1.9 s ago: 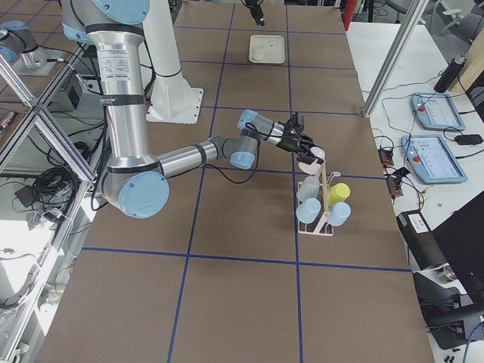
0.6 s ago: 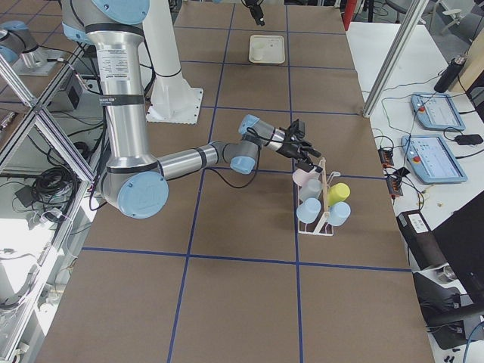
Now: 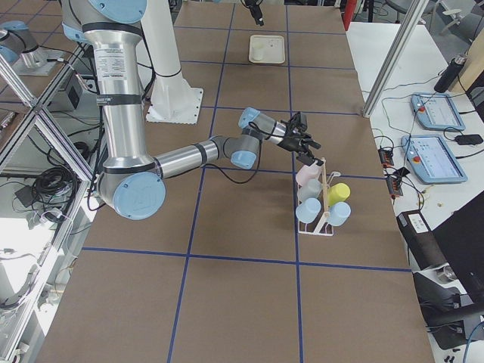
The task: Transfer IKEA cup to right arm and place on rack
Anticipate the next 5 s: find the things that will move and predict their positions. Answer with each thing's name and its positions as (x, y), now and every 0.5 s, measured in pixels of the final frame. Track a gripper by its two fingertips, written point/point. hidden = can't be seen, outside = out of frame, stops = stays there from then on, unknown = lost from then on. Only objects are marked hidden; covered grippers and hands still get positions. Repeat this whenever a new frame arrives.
robot's left gripper: (258, 24)/(262, 25) (251, 24)/(252, 28) (246, 29)/(246, 34) (247, 27)/(246, 32) (253, 31)/(252, 36) (257, 33)/(257, 39) (260, 36)/(259, 41) (261, 38)/(261, 43) (260, 40)/(260, 44) (259, 43)/(259, 47) (258, 45)/(257, 47)
robot's right gripper: (320, 149)/(322, 164) (316, 130)/(320, 147) (308, 112)/(312, 132) (304, 97)/(306, 118) (303, 93)/(304, 114) stops

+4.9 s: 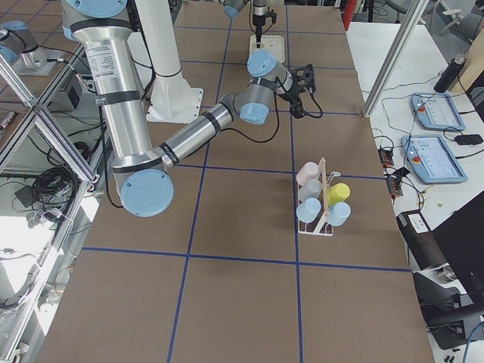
cream white cup: (259, 51) (262, 44) (279, 31) (300, 18) (301, 21) (300, 23) (291, 22) (288, 24) (286, 25) (283, 27) (281, 29)
robot's left gripper: (258, 44)/(258, 47) (259, 40)/(259, 40) (276, 19)/(276, 20) (294, 15)/(294, 15) (296, 28)/(296, 28) (293, 25)/(293, 25) (282, 27)/(282, 27) (280, 24)/(281, 24) (278, 29)/(279, 28) (275, 33)/(275, 32) (273, 35)/(273, 34)
robot's right gripper: (303, 93)/(305, 114) (303, 92)/(305, 113) (302, 90)/(304, 112) (299, 75)/(299, 97) (295, 52)/(293, 74) (294, 32)/(290, 54) (294, 24)/(290, 46) (294, 23)/(289, 43) stops

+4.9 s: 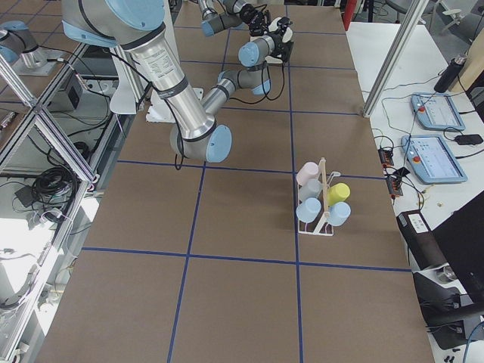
cream white cup: (281, 29) (281, 30) (280, 31) (286, 31) (292, 32) hidden hidden (350, 125) (347, 148) (346, 153) (345, 158)
robot's left gripper: (273, 34)/(273, 34) (272, 35)/(273, 35) (272, 37)/(272, 36) (270, 39)/(273, 34) (264, 40)/(275, 24) (257, 36)/(267, 20) (257, 35)/(265, 23) (257, 29)/(263, 21) (256, 20)/(260, 16) stops
robot's right gripper: (291, 23)/(285, 42) (290, 23)/(285, 42) (289, 24)/(284, 42) (289, 26)/(285, 40) (300, 26)/(296, 40) (328, 42)/(323, 58) (352, 78)/(351, 94) (366, 117)/(369, 131) (356, 140)/(359, 151) (352, 145)/(356, 155) (353, 150)/(357, 160)

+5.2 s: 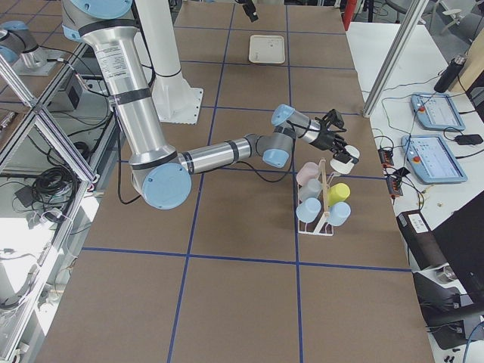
cream white cup: (345, 160) (343, 163) (340, 167) (338, 171) (337, 176) hidden hidden hidden hidden hidden (336, 177)
robot's left gripper: (254, 21)/(257, 20) (253, 21)/(256, 20) (253, 22)/(256, 20) (253, 22)/(256, 20) (254, 19)/(256, 18) outside/(257, 1) outside outside outside outside outside
robot's right gripper: (353, 152)/(357, 162) (353, 157)/(356, 167) (348, 160)/(351, 170) (344, 161)/(348, 174) (341, 158)/(347, 173) (344, 162)/(353, 181) (329, 180)/(340, 201) (302, 193)/(312, 216) (291, 205)/(300, 228) (283, 213)/(291, 237) (282, 213)/(289, 236)

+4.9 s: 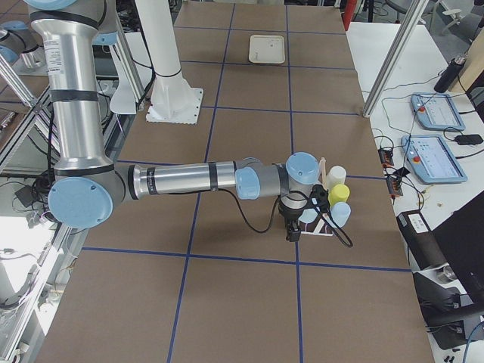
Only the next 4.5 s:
robot's right gripper: (282, 214)/(289, 238) (281, 209)/(288, 232) (280, 207)/(284, 231) (278, 220)/(280, 246) (270, 227)/(269, 254) (270, 227)/(270, 254) stops

